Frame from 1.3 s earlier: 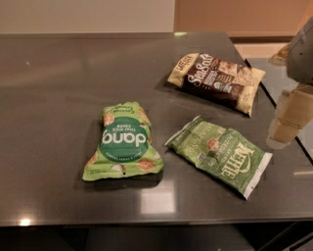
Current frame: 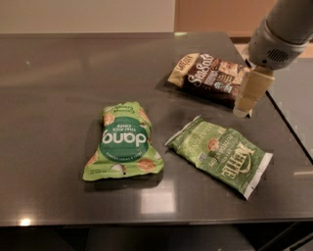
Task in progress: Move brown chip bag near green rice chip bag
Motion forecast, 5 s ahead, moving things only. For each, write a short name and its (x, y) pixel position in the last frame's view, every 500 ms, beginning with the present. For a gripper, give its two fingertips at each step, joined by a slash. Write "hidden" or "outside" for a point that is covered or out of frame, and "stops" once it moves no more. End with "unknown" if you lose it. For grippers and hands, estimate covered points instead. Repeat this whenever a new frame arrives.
brown chip bag: (218, 82) (218, 82) (218, 82) (218, 81) (217, 79) (208, 71) (196, 58) (176, 49) (157, 55) (143, 68) (137, 82)
robot gripper: (239, 115)/(244, 55) (228, 103)/(235, 54) (223, 94)/(231, 54) (221, 92)/(229, 59) (218, 89)/(225, 66) (215, 78)/(219, 67) (207, 65)/(209, 58) (190, 56)/(191, 49) (173, 61)/(173, 54) (160, 73)/(159, 66) (156, 85)/(154, 77)

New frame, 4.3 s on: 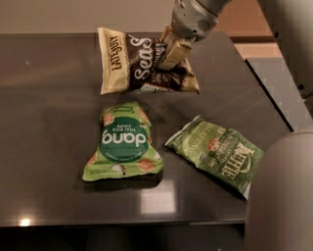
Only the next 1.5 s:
brown chip bag: (145, 64) (139, 77) (134, 85) (131, 87)
robot gripper: (162, 70)/(161, 62) (157, 81)/(156, 73) (157, 91)/(150, 75) (159, 97)/(147, 74)

